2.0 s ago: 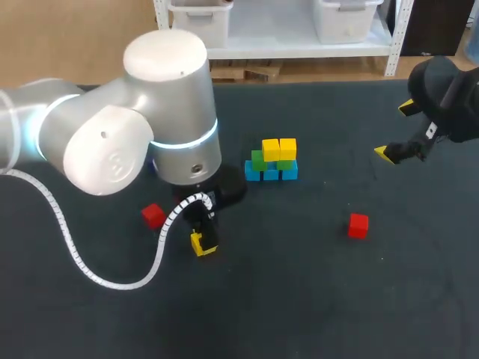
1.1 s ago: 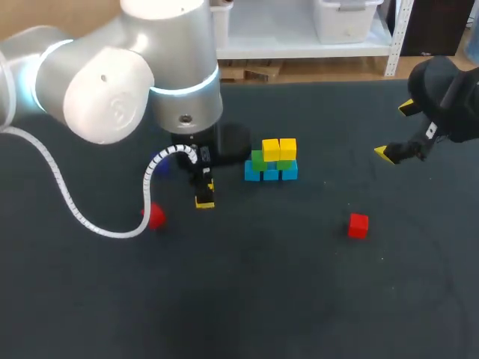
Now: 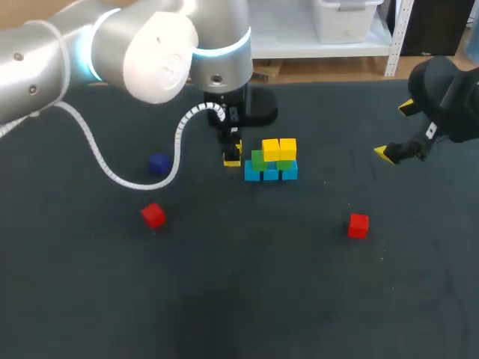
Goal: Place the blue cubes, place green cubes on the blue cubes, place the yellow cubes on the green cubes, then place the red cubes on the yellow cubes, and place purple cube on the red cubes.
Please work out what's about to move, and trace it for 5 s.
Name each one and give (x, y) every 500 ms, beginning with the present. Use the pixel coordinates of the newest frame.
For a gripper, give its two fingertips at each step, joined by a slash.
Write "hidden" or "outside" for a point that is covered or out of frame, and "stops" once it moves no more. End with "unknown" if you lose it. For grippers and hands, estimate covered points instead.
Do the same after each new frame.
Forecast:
yellow cube: (233, 156) (239, 147) (245, 145) (247, 148) (251, 150) (254, 150) stops
robot's left gripper: (237, 151)/(235, 163) (243, 142)/(241, 153) (249, 142)/(248, 153) (250, 147)/(249, 156) (255, 148)/(254, 157) (259, 148)/(258, 157) (259, 149)/(258, 158) (259, 148)/(258, 158) (260, 144)/(259, 164) (255, 130)/(255, 158) (236, 127)/(238, 157)

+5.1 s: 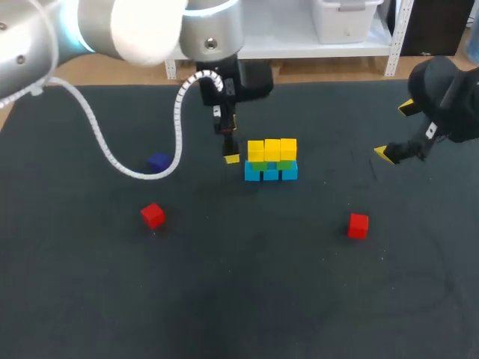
red cube: (153, 215) (153, 215) (153, 215) (153, 215) (154, 217) (154, 218) (154, 220) (162, 208) (176, 178) (198, 154) (221, 137)
robot's left gripper: (230, 129)/(233, 159) (206, 136)/(212, 169) (183, 150)/(194, 182) (156, 177)/(172, 209) (141, 197)/(160, 228) (146, 206)/(161, 231) (150, 213)/(156, 222) (160, 201)/(163, 213) (173, 166)/(175, 178) (197, 145)/(197, 157) (221, 127)/(219, 139)

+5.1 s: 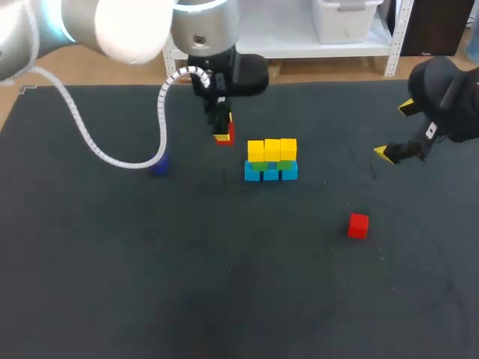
red cube: (225, 134) (244, 134) (258, 135) (264, 137) stops
robot's left gripper: (225, 125)/(223, 137) (247, 125)/(245, 136) (257, 127)/(255, 138) (266, 129)/(265, 139) (267, 132)/(266, 141) (269, 132)/(268, 142) (266, 133)/(266, 143) (265, 134)/(265, 143) (267, 133)/(266, 143) (267, 129)/(266, 147) (269, 120)/(267, 149)

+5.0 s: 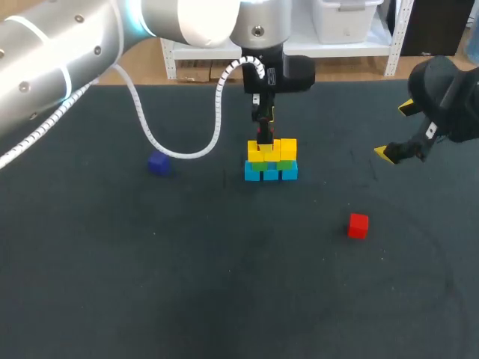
robot's left gripper: (269, 120)/(267, 149) (254, 109)/(253, 140) (221, 109)/(224, 143) (199, 123)/(208, 161) (172, 119)/(190, 160) (149, 115)/(171, 152) (137, 117)/(161, 154) stops
robot's right gripper: (382, 151)/(404, 113) (382, 151)/(404, 113) (382, 151)/(404, 113) (382, 151)/(404, 113) (382, 151)/(404, 113) (382, 151)/(404, 113) (382, 151)/(404, 113) (382, 151)/(404, 112) (396, 150)/(416, 99) (378, 192)/(390, 140) (368, 223)/(377, 176)

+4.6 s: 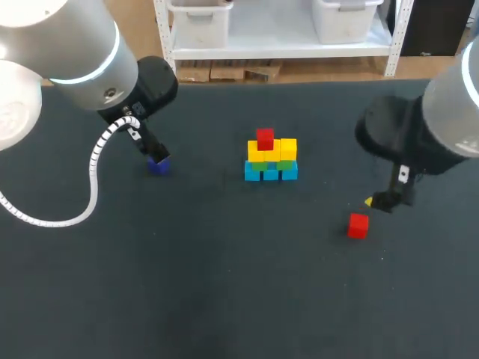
red cube: (358, 226) (358, 226) (358, 226) (358, 226) (358, 227) (358, 228) (358, 232) (361, 208) (356, 164) (341, 145) (322, 141)
robot's right gripper: (374, 200)/(385, 149) (368, 228)/(376, 181) (370, 250)/(375, 204) (366, 248)/(370, 205) (364, 252)/(365, 212) (362, 250)/(363, 217) (362, 239)/(362, 226) (364, 215)/(362, 201) (363, 160)/(360, 145) (346, 137)/(343, 123) (325, 136)/(321, 123)

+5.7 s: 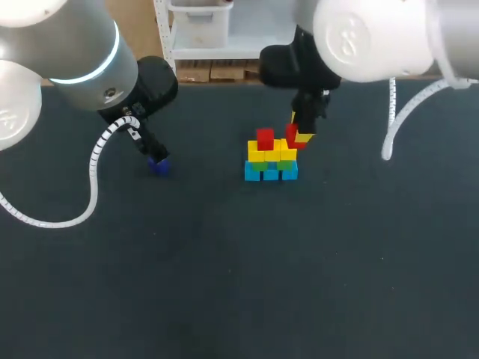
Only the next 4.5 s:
red cube: (296, 137) (292, 138) (288, 138) (286, 135) (284, 135) (282, 136) stops
robot's right gripper: (301, 139)/(298, 128) (294, 140)/(292, 129) (293, 142)/(291, 131) (289, 137)/(288, 127) (287, 138)/(286, 129) (286, 139)/(284, 129) (285, 141)/(284, 131) (285, 142)/(283, 133) (286, 149)/(281, 123) (288, 128)/(286, 100)

